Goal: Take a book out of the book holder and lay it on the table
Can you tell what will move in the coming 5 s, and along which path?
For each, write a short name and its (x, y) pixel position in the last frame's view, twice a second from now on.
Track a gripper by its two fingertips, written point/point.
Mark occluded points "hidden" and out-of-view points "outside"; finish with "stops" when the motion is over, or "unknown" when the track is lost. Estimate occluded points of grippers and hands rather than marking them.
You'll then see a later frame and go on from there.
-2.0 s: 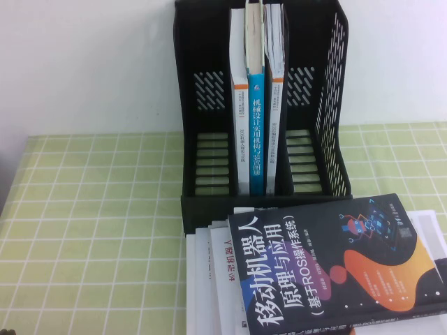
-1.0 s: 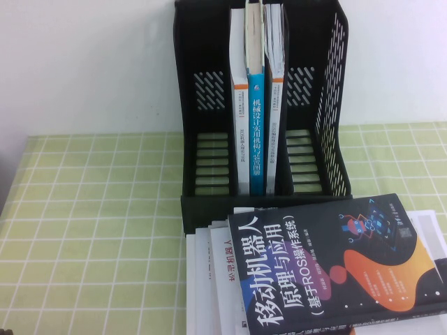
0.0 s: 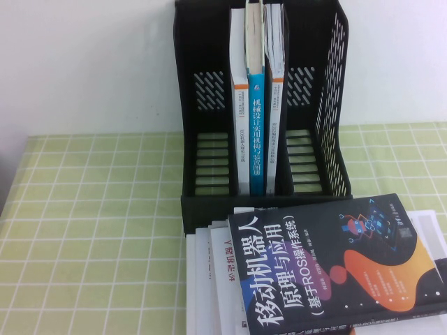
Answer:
white and orange ROS2 book: (275, 102) (275, 102) (275, 102) (275, 102) (275, 102) (275, 102) (277, 102) (279, 101) (280, 101) (281, 99) (284, 94)
robot's left gripper: outside outside outside (17, 199)/(17, 199) (179, 162)/(179, 162) (235, 67)/(235, 67) (263, 69)/(263, 69) (264, 73)/(264, 73) stops
robot's right gripper: outside outside outside outside outside (371, 201)/(371, 201) (421, 67)/(421, 67) (302, 110)/(311, 104) (273, 114)/(290, 106) (274, 120)/(290, 113) (270, 108)/(277, 106)

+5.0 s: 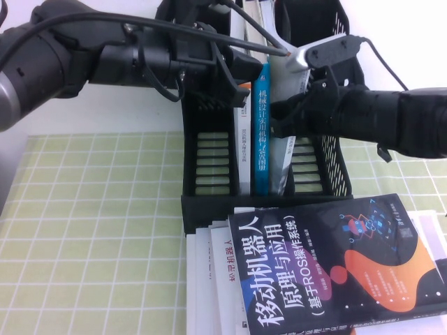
white and orange ROS2 book: (284, 94) (287, 68) (305, 91) (332, 148) (340, 190) (339, 226) (330, 241) (342, 239) (331, 265) (335, 272) (337, 284)
robot's left gripper: (263, 74)/(263, 74) (241, 66)/(241, 66) (123, 59)/(123, 59) (115, 177)/(115, 177) (122, 190)/(122, 190) (123, 190)/(123, 190) (124, 195)/(124, 195) (126, 201)/(126, 201) (127, 202)/(127, 202) (129, 209)/(129, 209) (129, 211)/(129, 211)
robot's right gripper: (270, 108)/(277, 106) outside (299, 13)/(303, 2) (365, 131)/(366, 117) (341, 185)/(341, 173) (305, 287)/(304, 275) (301, 310)/(301, 298) (309, 291)/(311, 279) (294, 308)/(295, 284) outside/(300, 283) outside/(288, 297)

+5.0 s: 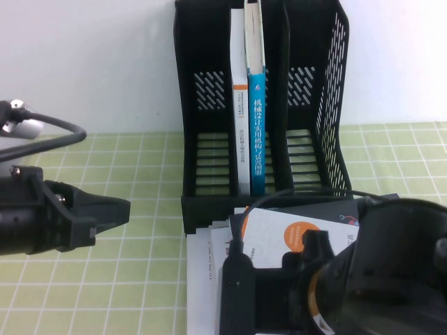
white and orange ROS2 book: (337, 284) (337, 285) (337, 282) (339, 267) stops
robot's left gripper: (129, 211)/(129, 211) (129, 211)/(129, 211) (128, 213)/(128, 213) (127, 212)/(127, 212) (51, 280)/(51, 280) (21, 285)/(21, 285) (42, 308)/(42, 308) (39, 316)/(39, 316) outside outside outside
robot's right gripper: outside/(288, 297) outside outside outside outside outside outside outside outside outside outside

